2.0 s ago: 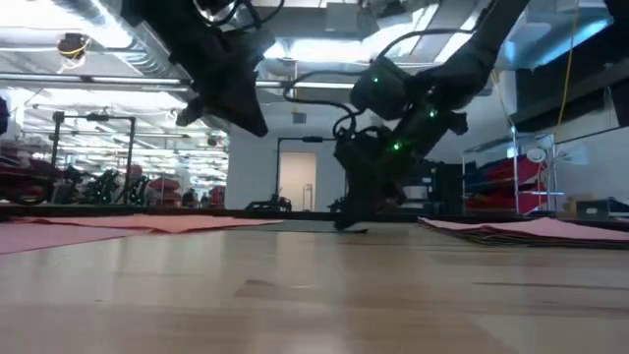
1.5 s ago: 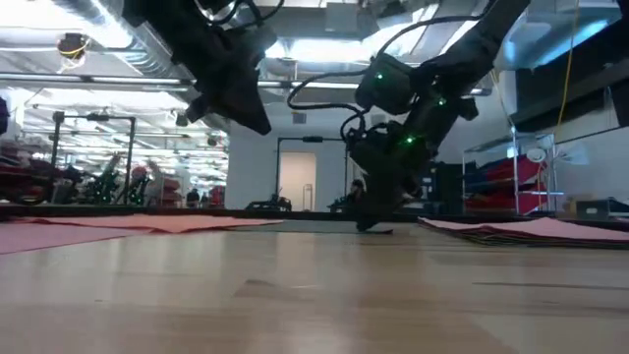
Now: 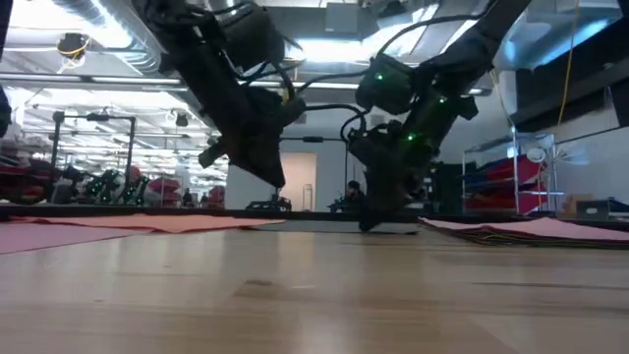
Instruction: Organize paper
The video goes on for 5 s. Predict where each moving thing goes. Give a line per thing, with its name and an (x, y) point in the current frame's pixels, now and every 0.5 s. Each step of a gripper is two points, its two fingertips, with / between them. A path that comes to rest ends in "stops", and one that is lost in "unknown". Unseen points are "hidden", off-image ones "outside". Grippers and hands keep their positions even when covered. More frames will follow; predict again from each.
orange paper sheet: (152, 222) (152, 222) (152, 222) (141, 221) (139, 221) (139, 221) (139, 221) (135, 220) (130, 219) stops
left gripper: (284, 185)/(279, 188) (282, 187)/(277, 190) (255, 224)/(250, 225) (241, 218)/(236, 219) (226, 214)/(220, 214) (205, 220)/(199, 220) (204, 223)/(199, 223) (203, 224)/(197, 224) (196, 224)/(190, 224) (199, 201)/(194, 201) (198, 180)/(193, 180)

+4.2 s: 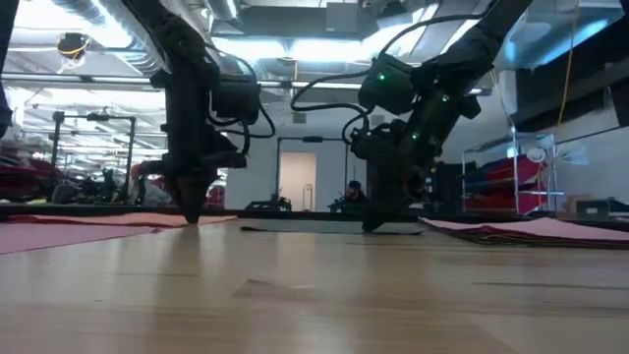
left gripper: (196, 223)/(190, 223) (203, 181)/(197, 181) (191, 186)/(186, 186) (177, 200)/(171, 200) (162, 213)/(156, 213) (162, 217)/(156, 217) (163, 221)/(158, 221) (166, 224)/(161, 224) (176, 217)/(171, 217) (186, 210)/(181, 210) (246, 176)/(242, 179)
right gripper: (364, 229)/(369, 231) (361, 229)/(366, 232) (360, 229)/(364, 232) (358, 229)/(363, 231) (357, 229)/(362, 231) (357, 229)/(362, 231) (357, 228)/(362, 231) (357, 228)/(362, 231) (356, 228)/(361, 230) (355, 227)/(360, 229) (374, 194)/(379, 196)

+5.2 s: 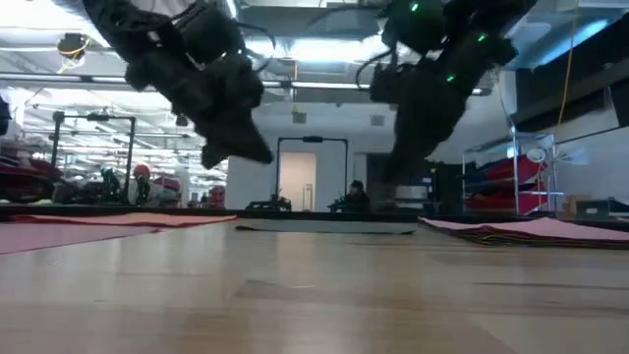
pink paper sheet: (531, 228) (531, 228) (531, 228) (531, 228) (529, 230) (528, 228) (527, 228) (527, 229) (526, 229) (492, 219) (395, 203)
left gripper: (272, 159)/(268, 163) (283, 124)/(280, 131) (282, 126)/(278, 133) (281, 128)/(278, 135) (278, 135)/(274, 141) (278, 136)/(274, 142) (300, 87)/(297, 93) (295, 100)/(292, 107) (292, 111)/(288, 118) (287, 63)/(283, 70) outside
right gripper: (383, 180)/(389, 182) (473, 191)/(483, 194) (492, 202)/(505, 207) (485, 214)/(498, 220) (485, 230)/(498, 240) (476, 225)/(483, 228) (429, 167)/(436, 171) (454, 203)/(464, 215) (470, 234)/(480, 247) (410, 194)/(416, 197) (302, 122)/(307, 126)

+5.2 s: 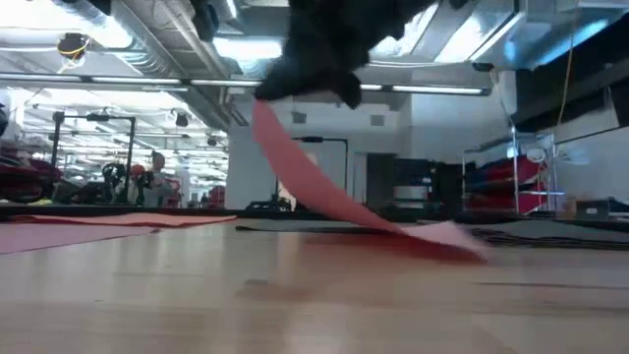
pink paper sheet: (346, 197) (211, 190) (115, 191) (74, 197) (104, 210) (198, 244) (216, 251) (215, 252) (214, 252) (198, 257) (156, 271)
right gripper: (255, 94)/(259, 98) (115, 30)/(120, 35) (35, 4)/(40, 10) outside outside (0, 41)/(5, 46) (221, 154)/(231, 157) (225, 261)/(239, 267) (240, 237)/(253, 242) (261, 205)/(273, 207) outside

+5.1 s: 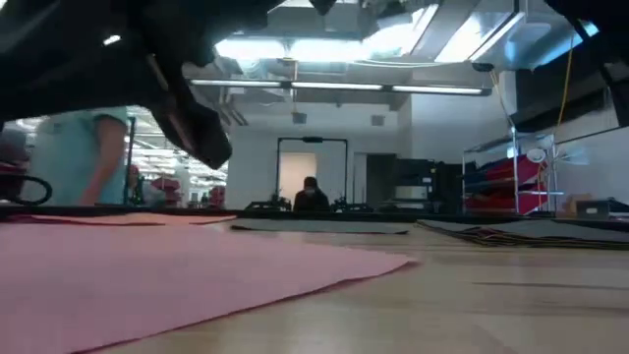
pink paper sheet: (147, 273) (149, 273) (130, 270) (103, 265) (100, 265) (88, 259) (64, 247) (60, 244) (57, 242) stops
right gripper: outside (252, 208)/(261, 210) (262, 262)/(275, 265) (198, 263)/(211, 269) (267, 245)/(279, 249) (235, 262)/(254, 267) (157, 236)/(172, 243) (85, 231)/(101, 239) (78, 203)/(91, 211) (171, 178)/(177, 182) (186, 213)/(192, 216)

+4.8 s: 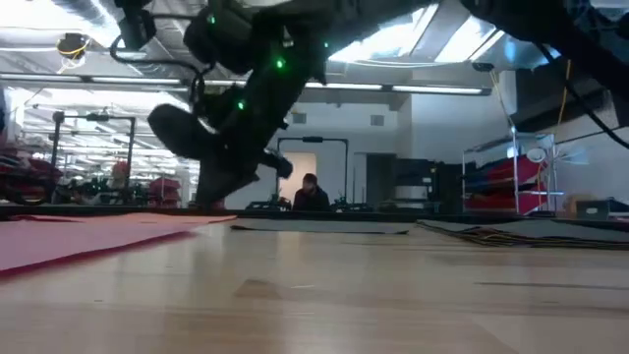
pink paper sheet: (57, 241) (51, 238) (51, 237) (48, 236) stops
right gripper: (196, 204)/(201, 206) (171, 227)/(178, 231) (160, 205)/(166, 207) (133, 218)/(140, 222) (105, 232)/(114, 237) (69, 236)/(75, 242) (26, 235)/(28, 241) (0, 247)/(0, 254) (0, 258)/(0, 265) (0, 246)/(0, 253) (168, 167)/(173, 173)

